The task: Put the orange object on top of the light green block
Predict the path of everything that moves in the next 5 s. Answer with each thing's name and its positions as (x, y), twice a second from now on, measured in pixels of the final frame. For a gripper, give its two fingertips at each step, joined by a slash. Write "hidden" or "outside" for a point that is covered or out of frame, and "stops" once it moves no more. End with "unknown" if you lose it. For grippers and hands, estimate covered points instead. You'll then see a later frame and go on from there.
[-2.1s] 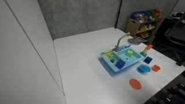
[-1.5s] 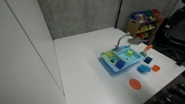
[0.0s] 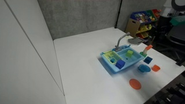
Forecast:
gripper: (161, 39)/(151, 41) (161, 44)/(152, 46) (160, 44)/(151, 45) (156, 43)/(146, 44) (154, 43)/(145, 43) (158, 43)/(148, 43) (158, 45)/(148, 44) (156, 46)/(147, 45) (156, 48)/(147, 46) (154, 48)/(147, 46) (150, 47)/(146, 46)

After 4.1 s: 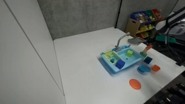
orange cylinder: (149, 47) (148, 46) (148, 44) (147, 41) (145, 41) (142, 45) (139, 46) (136, 46) (133, 47) (132, 49) (131, 50)
gripper: (156, 48)/(147, 46) (153, 47)/(147, 46) (150, 46)/(146, 46) (149, 41)/(146, 40) (147, 40)/(144, 39) (144, 45)/(140, 45) (141, 45)/(137, 46) (138, 45)/(134, 46) (135, 46)/(131, 46) (133, 48)/(130, 48) (133, 48)/(130, 49)

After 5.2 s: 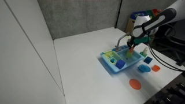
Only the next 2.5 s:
gripper: (133, 48)/(130, 49) (136, 45)/(128, 46) (142, 40)/(134, 42) (153, 36)/(145, 38) (167, 25)/(158, 27) (182, 11)/(172, 13)

